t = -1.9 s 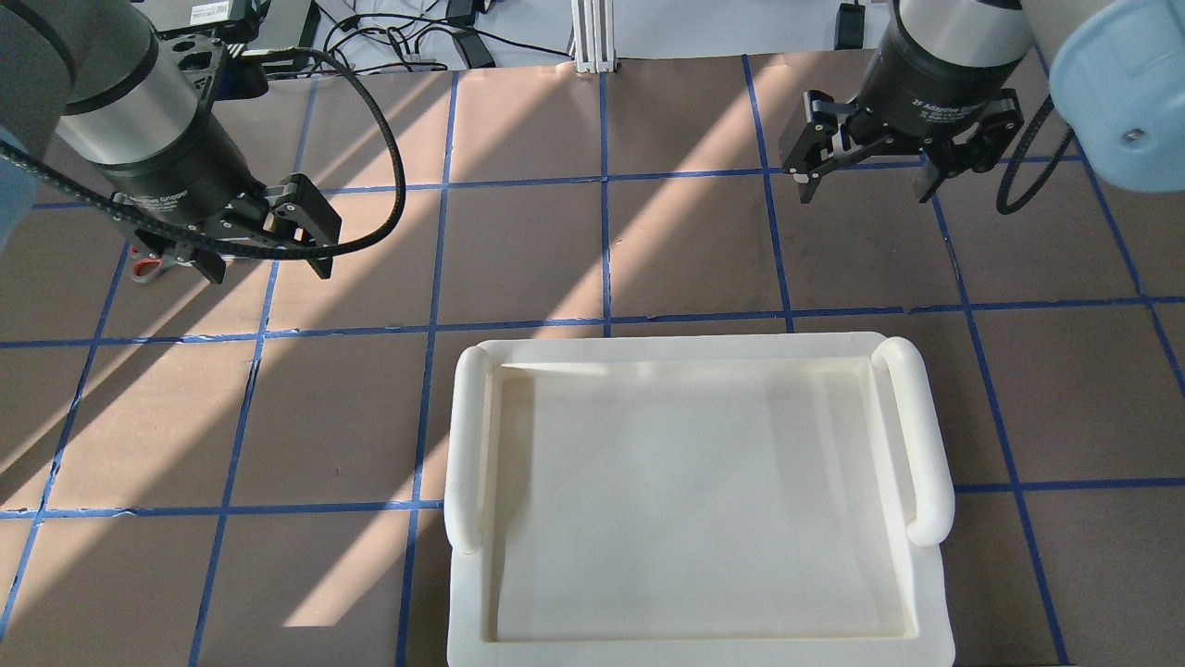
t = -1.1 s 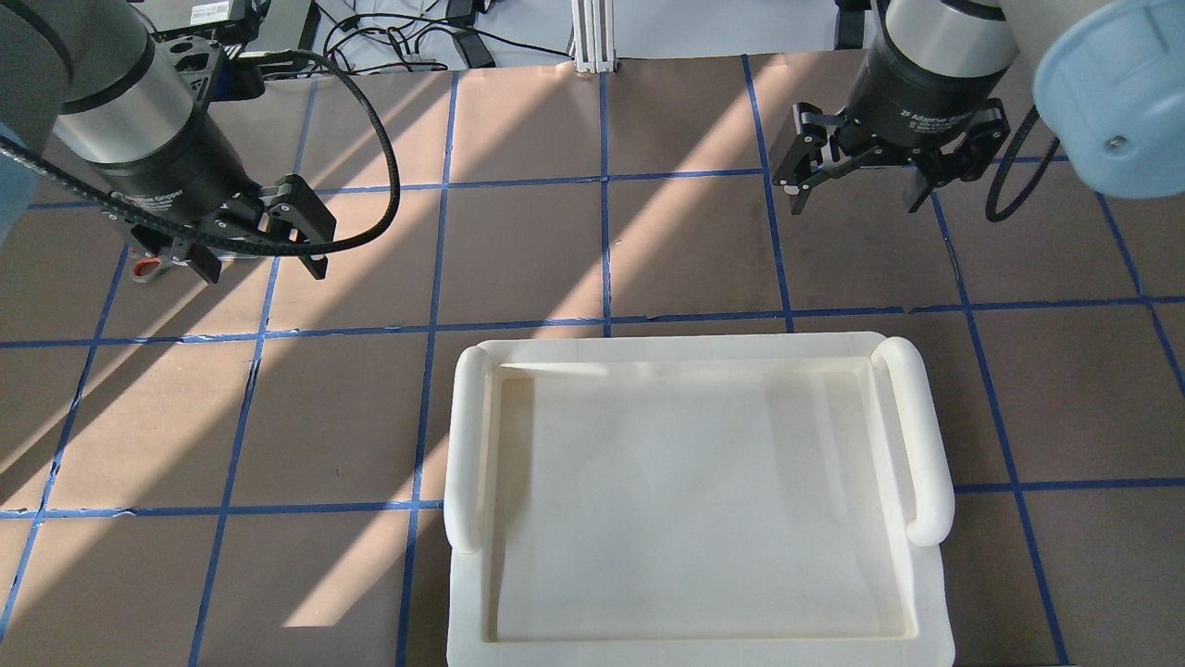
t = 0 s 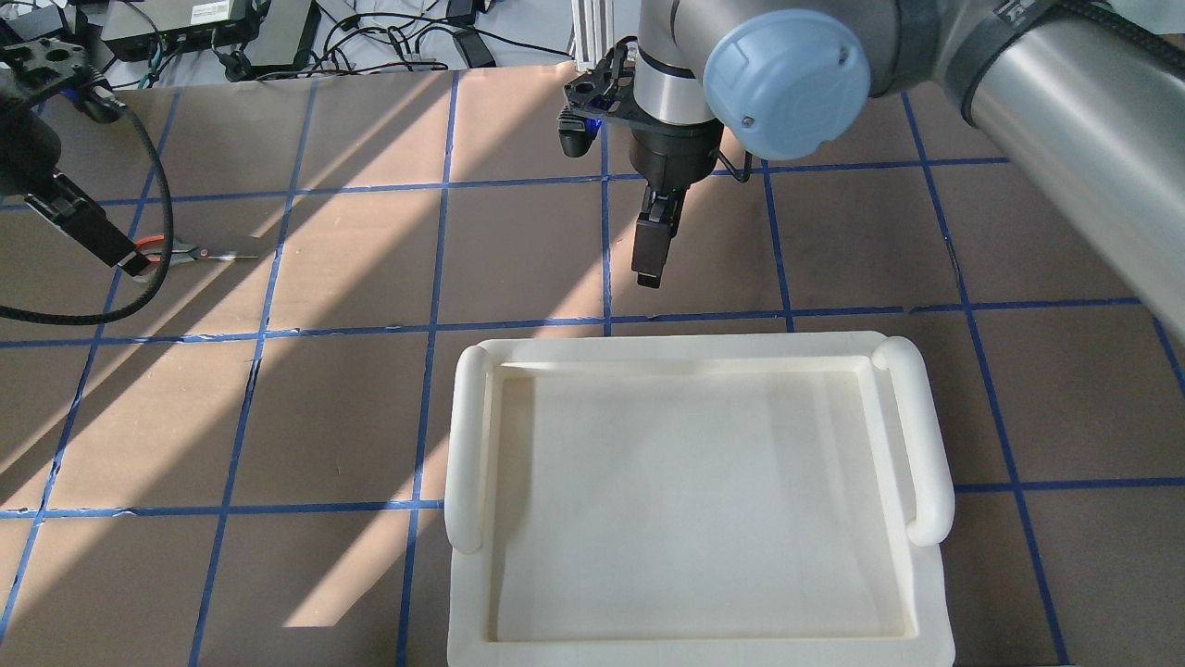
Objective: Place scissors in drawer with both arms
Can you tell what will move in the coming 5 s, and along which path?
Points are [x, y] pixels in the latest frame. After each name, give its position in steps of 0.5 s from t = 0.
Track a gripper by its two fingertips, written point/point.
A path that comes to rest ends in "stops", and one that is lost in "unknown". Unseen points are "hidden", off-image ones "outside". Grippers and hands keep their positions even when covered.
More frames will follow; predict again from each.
scissors with orange-grey handles: [183, 258] [183, 258] [183, 258] [183, 258] [183, 258] [183, 258] [183, 258] [183, 257] [183, 255] [183, 254] [205, 231]
robot's left gripper: [91, 221]/[142, 268] [80, 208]/[99, 268] [111, 211]/[112, 271] [137, 218]/[130, 272] [157, 220]/[151, 271] [174, 226]/[168, 276] [186, 234]/[178, 280] [190, 237]/[182, 282] [192, 248]/[187, 274] [191, 244]/[187, 263] [201, 219]/[196, 238]
robot's right gripper: [650, 284]/[669, 224] [663, 311]/[658, 260] [672, 344]/[659, 297] [665, 355]/[655, 309] [656, 373]/[646, 328] [658, 380]/[649, 337] [659, 381]/[650, 345] [660, 366]/[652, 334] [657, 336]/[648, 304] [653, 307]/[645, 276] [658, 281]/[649, 251]

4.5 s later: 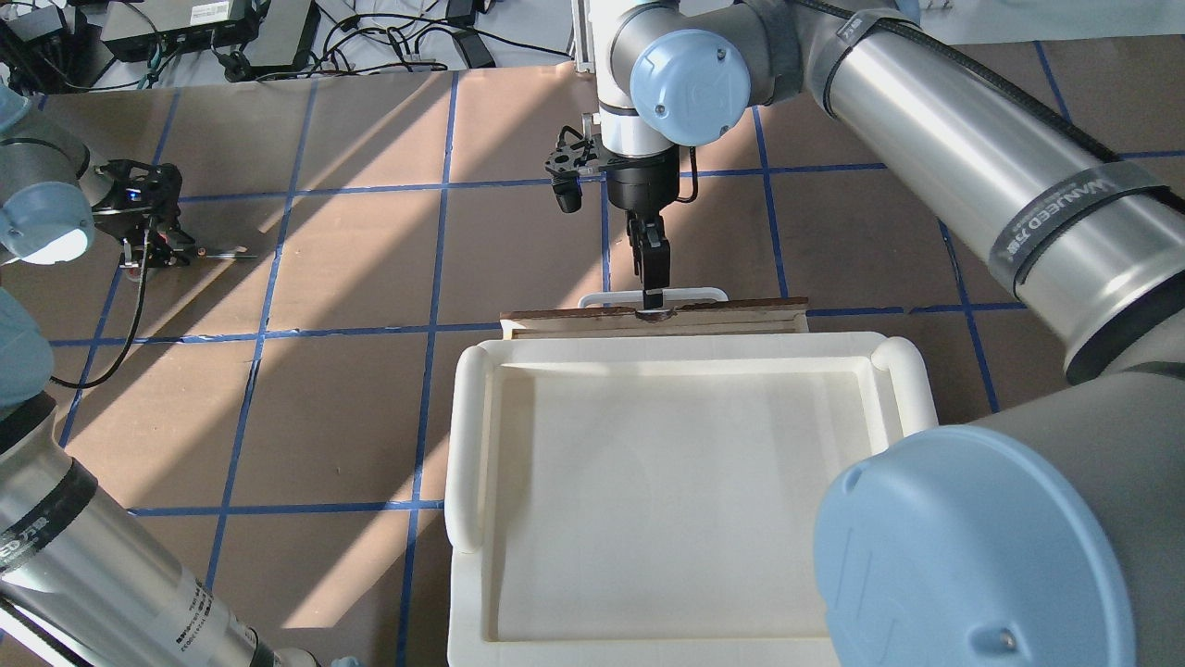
scissors with orange-grey handles: [183, 254] [206, 230] [228, 206] [242, 194] [250, 191] [273, 183] [312, 179] [357, 179] [424, 196] [508, 235] [567, 275]
wooden drawer with white handle: [657, 376] [657, 356] [657, 336] [657, 321] [657, 313] stops
robot's left gripper: [191, 244]/[187, 262] [202, 218]/[197, 237] [239, 196]/[234, 215] [257, 185]/[252, 205] [267, 180]/[261, 201] [286, 176]/[279, 197] [330, 168]/[323, 190] [372, 167]/[363, 190] [435, 185]/[427, 208] [522, 225]/[516, 248] [589, 268]/[584, 292]
robot's right gripper: [654, 306]/[646, 274] [657, 280]/[649, 250] [655, 264]/[646, 236] [654, 250]/[645, 222] [658, 245]/[650, 217] [657, 239]/[648, 213] [655, 234]/[645, 206] [653, 215]/[642, 163] [702, 199]/[711, 136] [767, 237]/[816, 176] [772, 231]/[866, 203]

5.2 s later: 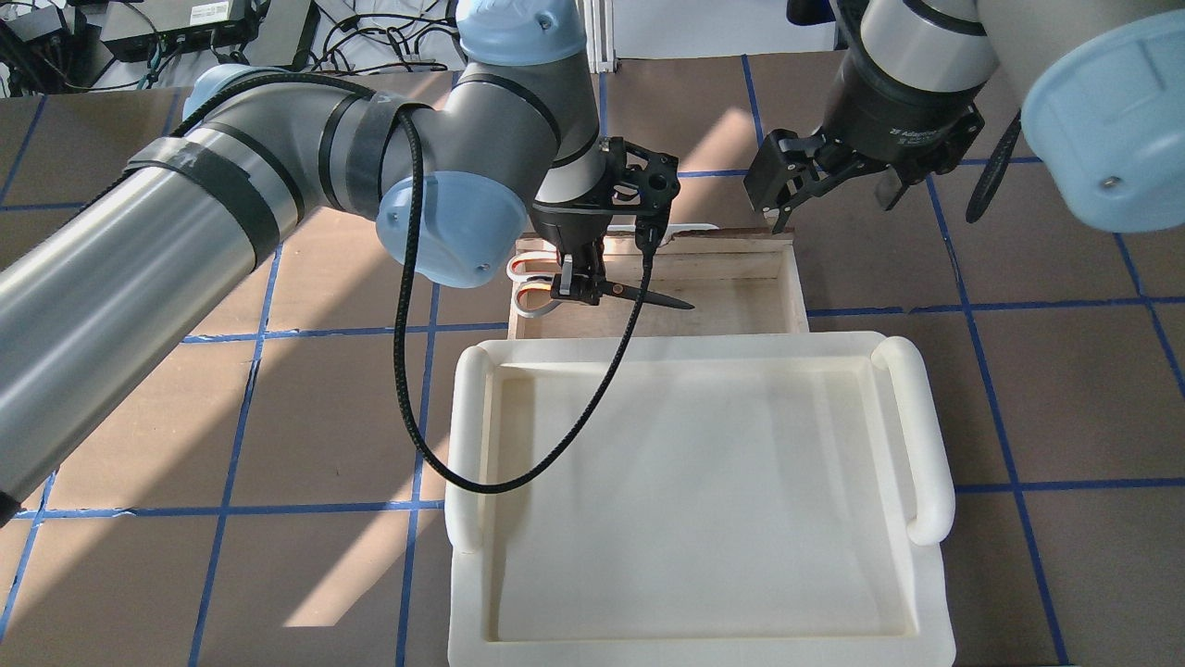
scissors with orange-grey handles: [587, 289] [594, 302] [600, 315] stops
robot's left gripper: [597, 278]/[592, 303] [611, 295]/[605, 319] [615, 301]/[609, 323] [617, 280]/[608, 326] [587, 229]/[607, 291] [484, 176]/[551, 216] [340, 157]/[425, 174] [266, 169]/[357, 180] [240, 197]/[331, 196] [236, 218]/[329, 214] [237, 226]/[331, 219]
robot's right gripper: [775, 223]/[875, 203] [775, 218]/[879, 207] [789, 214]/[897, 202] [804, 212]/[912, 203] [803, 214]/[911, 205] [802, 215]/[910, 206] stops

